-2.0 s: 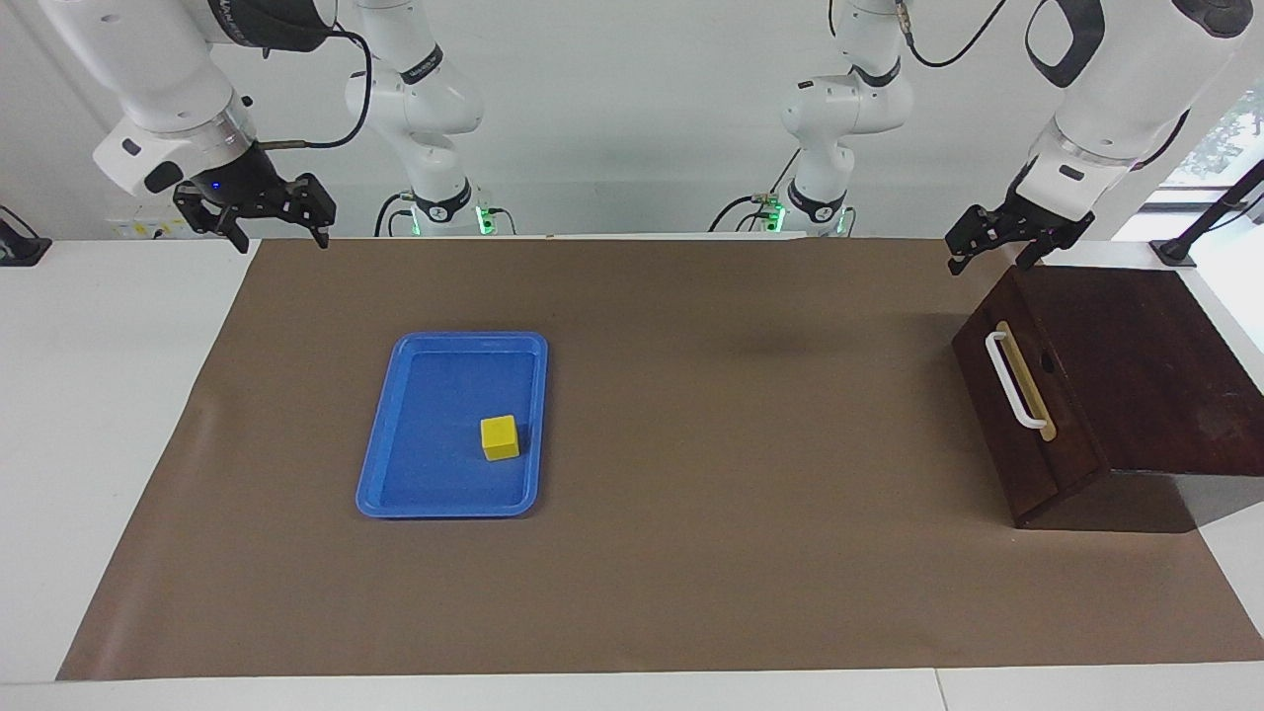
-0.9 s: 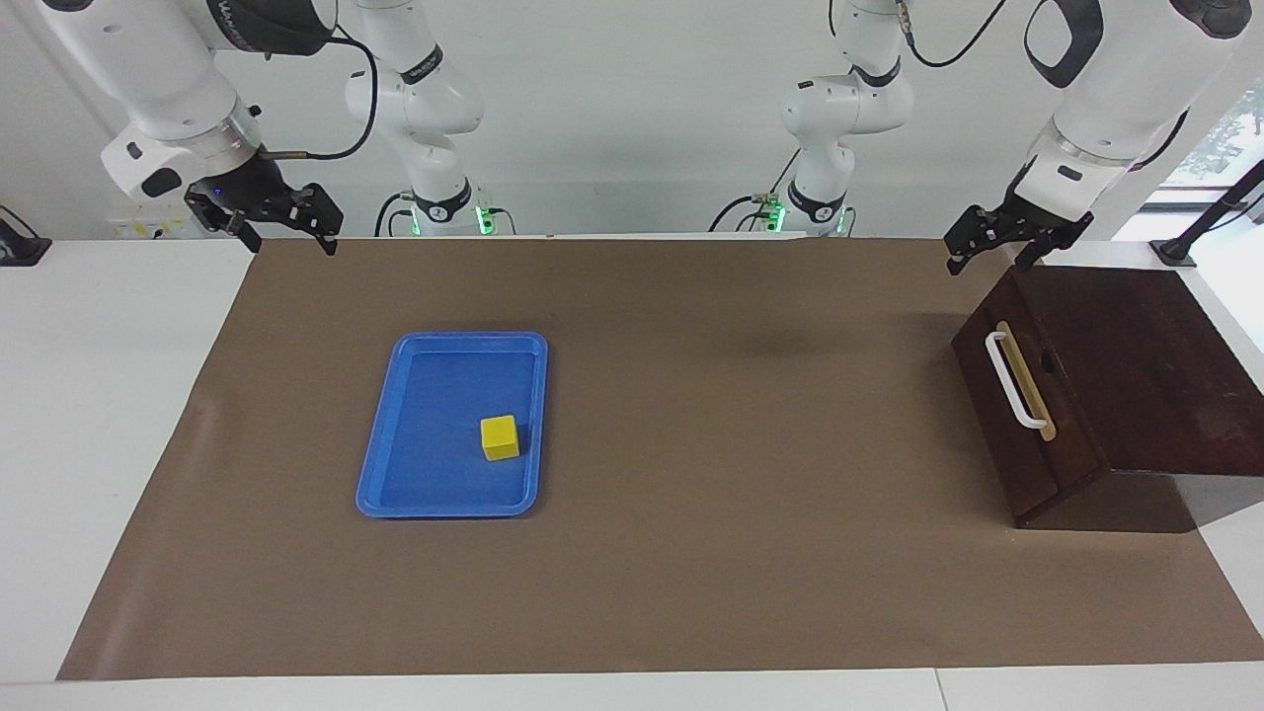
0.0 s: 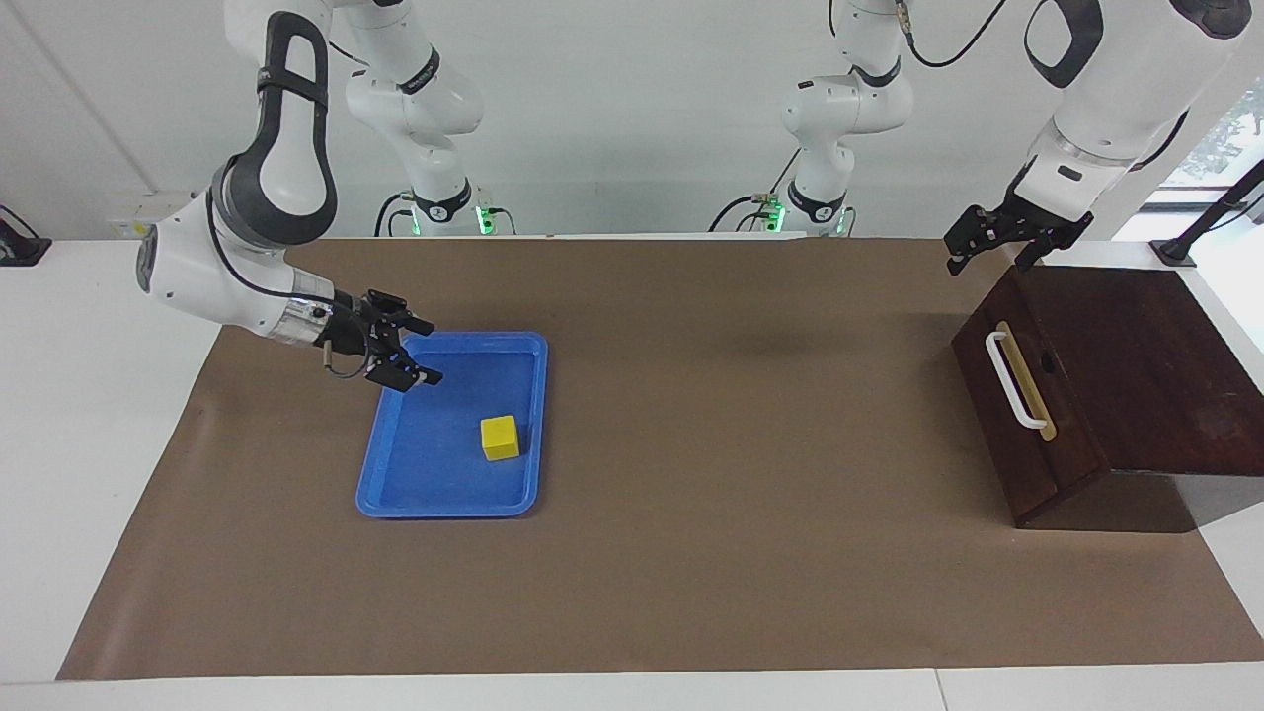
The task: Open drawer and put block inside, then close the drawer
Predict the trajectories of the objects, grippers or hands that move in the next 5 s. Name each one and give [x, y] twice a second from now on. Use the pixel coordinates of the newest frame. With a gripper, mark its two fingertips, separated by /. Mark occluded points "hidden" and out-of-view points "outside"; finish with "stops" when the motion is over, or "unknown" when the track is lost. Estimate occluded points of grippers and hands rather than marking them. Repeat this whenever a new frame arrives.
yellow block: [500, 436] [500, 436] [500, 436] [500, 436] [500, 436] [500, 436] [499, 436] [498, 436] [490, 434] [535, 365] [593, 332]
robot's left gripper: [957, 269]/[1020, 265] [957, 269]/[1020, 265] [957, 269]/[1020, 265] [957, 269]/[1020, 265] [957, 270]/[1020, 265] [940, 297]/[1010, 290] [936, 352]/[1004, 340] [968, 384]/[1034, 373] [958, 389]/[1022, 380] [953, 395]/[1017, 387] [937, 398]/[1000, 391]
robot's right gripper: [434, 334]/[442, 378] [455, 371]/[461, 419] [465, 395]/[473, 443] [471, 415]/[477, 464] [488, 413]/[496, 462] [491, 413]/[500, 461] [492, 413]/[500, 461] [498, 424]/[503, 452] [492, 419]/[495, 448] [535, 346]/[538, 378] [593, 310]/[598, 343]

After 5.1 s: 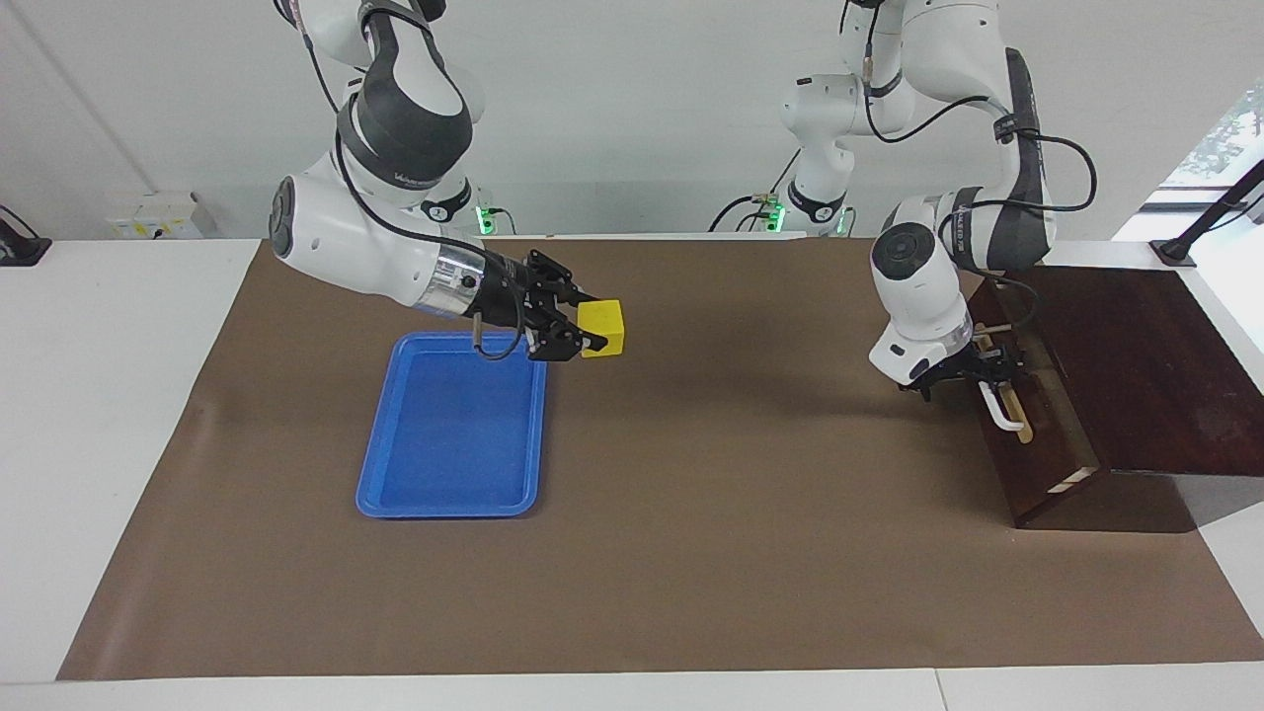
yellow block: [600, 328] [604, 326] [604, 326] [604, 326] [604, 326] [605, 326] [620, 322] [662, 317] [682, 313] [693, 310] [693, 311]
wooden drawer with white handle: [1065, 385] [1037, 385] [1021, 385] [1010, 385] stops
robot's left gripper: [933, 397]/[996, 392] [907, 395]/[969, 391] [892, 393]/[952, 392] [878, 392]/[938, 391] [879, 392]/[938, 391] [855, 369]/[922, 368] [799, 364]/[848, 335] [762, 369]/[769, 318] [749, 364]/[733, 310] [720, 348]/[705, 295] [717, 346]/[702, 295]
robot's right gripper: [597, 309]/[602, 342] [603, 306]/[608, 339] [603, 306]/[608, 339] [603, 306]/[608, 339] [603, 306]/[608, 339] [603, 306]/[608, 339] [614, 303]/[620, 336] [666, 299]/[673, 331] [674, 295]/[681, 327] [691, 290]/[699, 322] [691, 291]/[698, 322]

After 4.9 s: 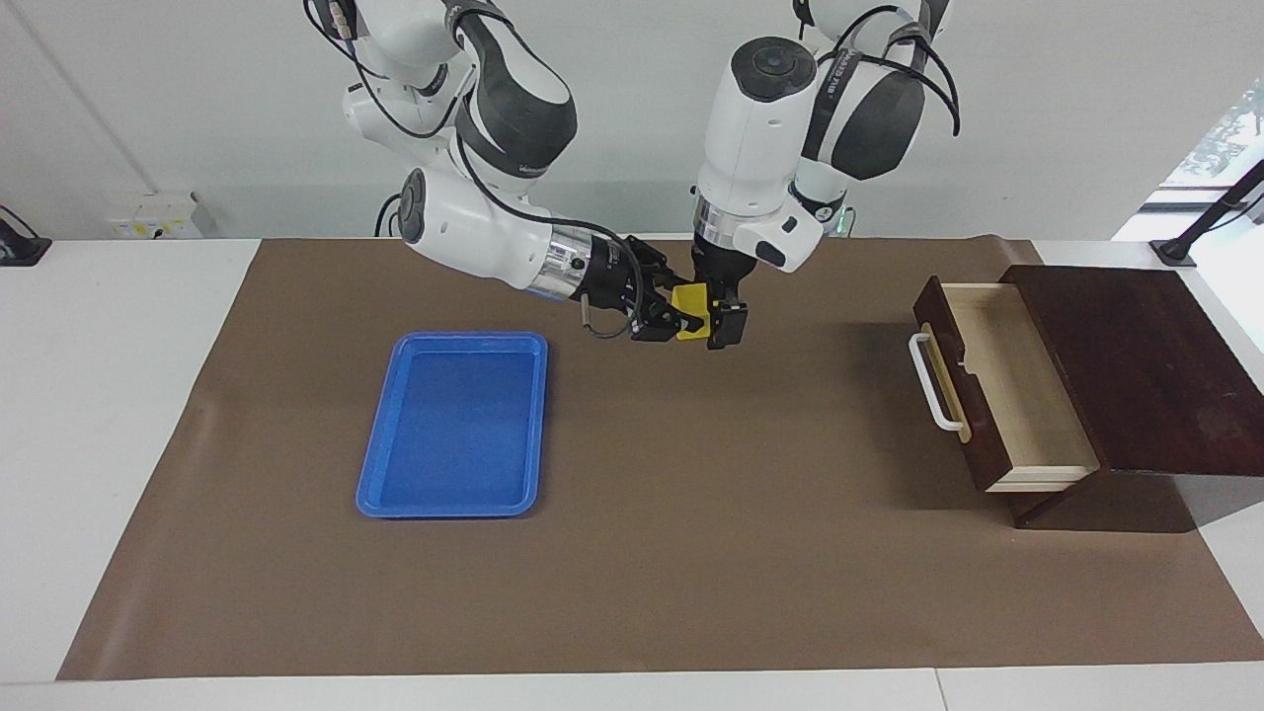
yellow block: [693, 310] [693, 312] [693, 310] [695, 312] [713, 319] [816, 350] [955, 372] [1011, 373] [1021, 375] [1019, 373] [1005, 373]
robot's left gripper: [717, 346]/[702, 294] [714, 341]/[703, 305] [712, 338]/[704, 308] [714, 339]/[705, 308] [730, 345]/[721, 314] [833, 381]/[823, 349] [979, 399]/[968, 365] [1028, 400]/[1017, 367] [1045, 397]/[1031, 366] [1033, 398]/[1019, 368] [1017, 398]/[1006, 369]
robot's right gripper: [691, 291]/[698, 322] [691, 291]/[698, 322] [691, 290]/[698, 322] [684, 277]/[693, 332] [623, 302]/[623, 362] [467, 330]/[486, 375] [380, 327]/[433, 349] [288, 302]/[357, 302] [269, 226]/[342, 223] [272, 243]/[344, 240] [270, 245]/[342, 242]

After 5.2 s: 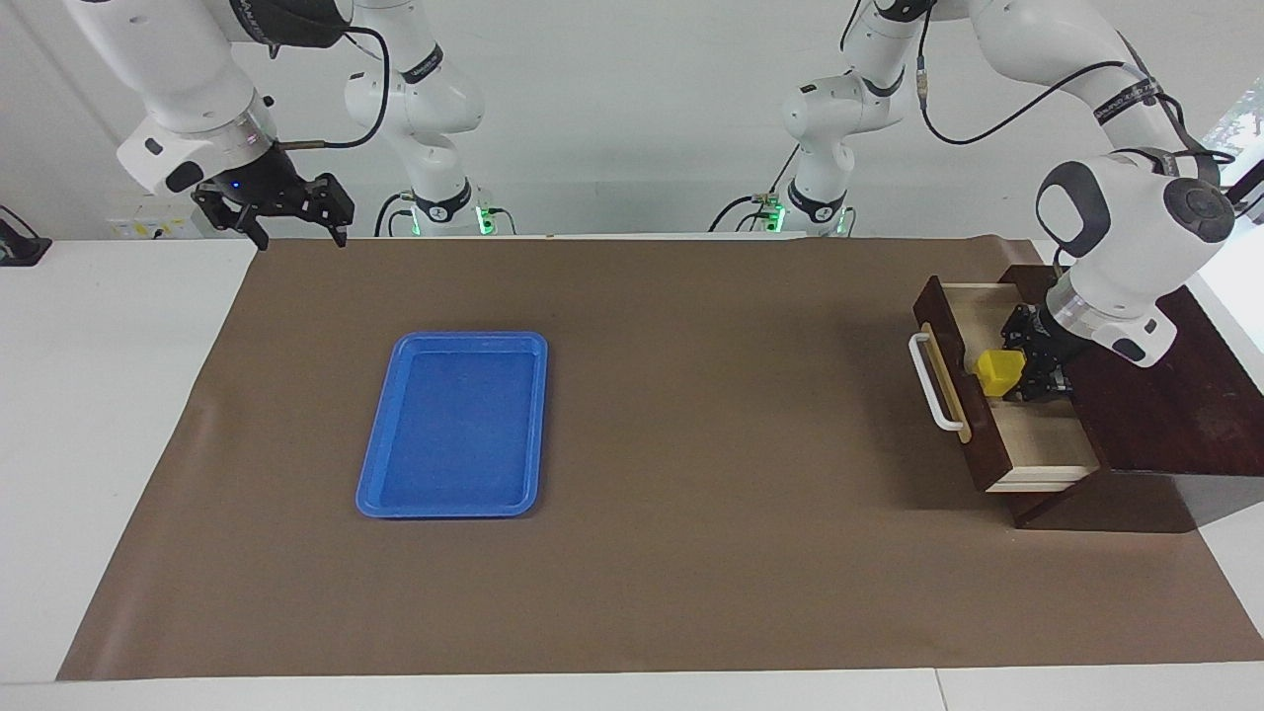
wooden drawer with white handle: [1007, 385] [1007, 385] [1007, 385] [1007, 385] [1007, 385] [1007, 385] [1007, 385] [1007, 385] [1008, 385] [1037, 385] [1074, 385]
robot's left gripper: [1013, 397]/[1003, 368] [1006, 401]/[996, 372] [1000, 397]/[989, 369] [1001, 395]/[991, 367] [1007, 401]/[990, 355] [1025, 387]/[1004, 338] [999, 367]/[975, 314] [949, 395]/[929, 343] [960, 407]/[939, 356] [986, 406]/[967, 356] [1040, 399]/[1020, 349]

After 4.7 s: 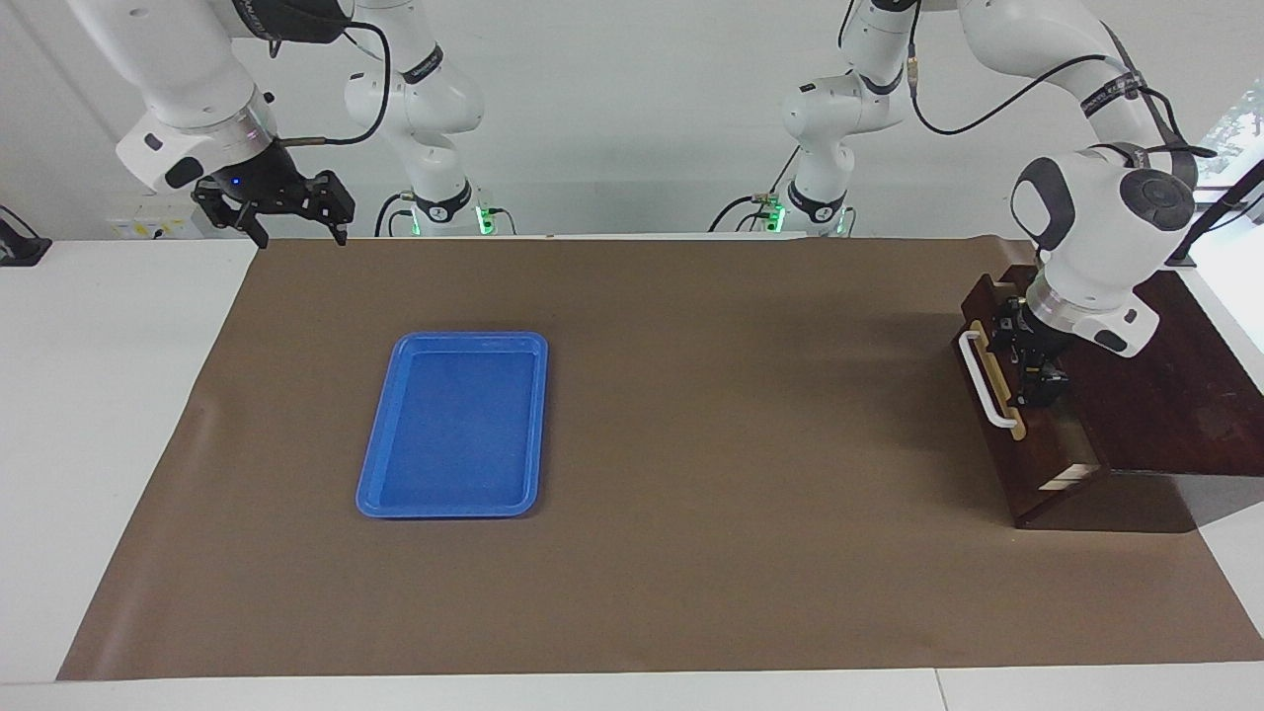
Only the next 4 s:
wooden drawer with white handle: [1059, 385] [1086, 385] stops
robot's left gripper: [1016, 403]/[996, 353] [1045, 397]/[1025, 347] [1051, 386]/[1038, 335] [1031, 340]/[1054, 303] [1006, 306]/[1063, 292] [962, 304]/[1023, 295] [962, 300]/[1024, 291] [938, 290]/[1002, 284] [929, 284]/[993, 282]

